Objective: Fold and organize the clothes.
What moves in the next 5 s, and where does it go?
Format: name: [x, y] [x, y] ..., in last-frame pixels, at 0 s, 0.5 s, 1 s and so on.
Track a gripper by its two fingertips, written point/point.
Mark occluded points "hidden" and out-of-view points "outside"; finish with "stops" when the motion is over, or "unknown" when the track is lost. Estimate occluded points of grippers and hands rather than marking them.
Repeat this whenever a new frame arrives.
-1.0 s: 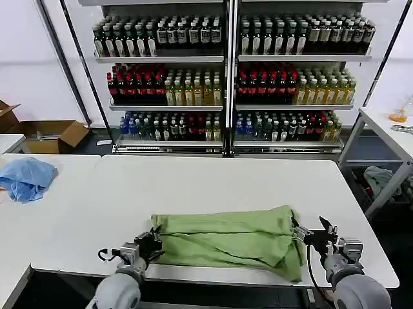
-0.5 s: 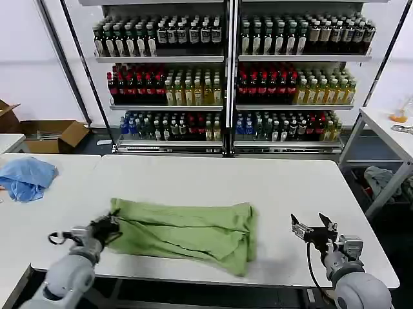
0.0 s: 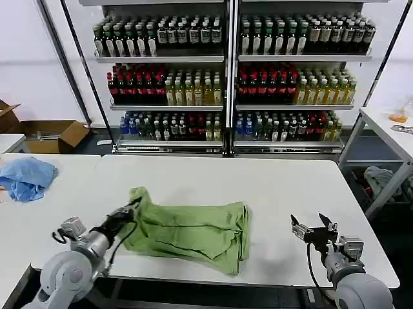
green polo shirt: [189, 232] [203, 232] [212, 233] [213, 235] [211, 236] [211, 236] [211, 236] [215, 236] [206, 231] [162, 213] [132, 208]
robot's left gripper: [142, 196]/[143, 196] [185, 191]/[185, 190] [213, 196]/[217, 193] [227, 204]/[240, 196] [201, 204]/[217, 198] [172, 216]/[191, 214] [182, 223]/[183, 223] [188, 223]/[188, 223] [185, 216]/[186, 215] [129, 182]/[129, 182] [131, 177]/[131, 177]

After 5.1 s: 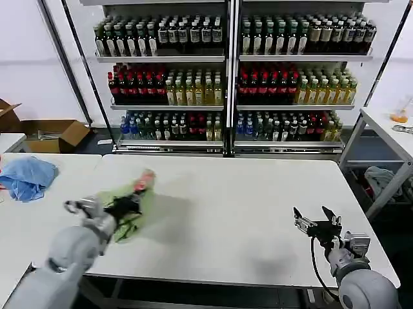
green polo shirt: [126, 207] [185, 196] [210, 201] [211, 202] [211, 202] [211, 202] [211, 202] [222, 201] [241, 198] stops
robot's left gripper: [145, 186]/[146, 186] [209, 178]/[210, 178] [236, 180]/[255, 183] [209, 169]/[229, 170] [156, 186]/[178, 186] [142, 201]/[164, 201] [140, 205]/[163, 205] [144, 209]/[167, 210] [150, 212]/[172, 213] [149, 209]/[171, 210] [150, 208]/[173, 209]
robot's right gripper: [294, 205]/[318, 204] [294, 207]/[318, 206] [295, 207]/[320, 206] [283, 205]/[306, 204] [250, 199]/[269, 201] [240, 197]/[240, 197] [241, 196]/[241, 196] [252, 193]/[252, 193] [263, 188]/[282, 190] [276, 180]/[298, 180] [295, 198]/[321, 198]

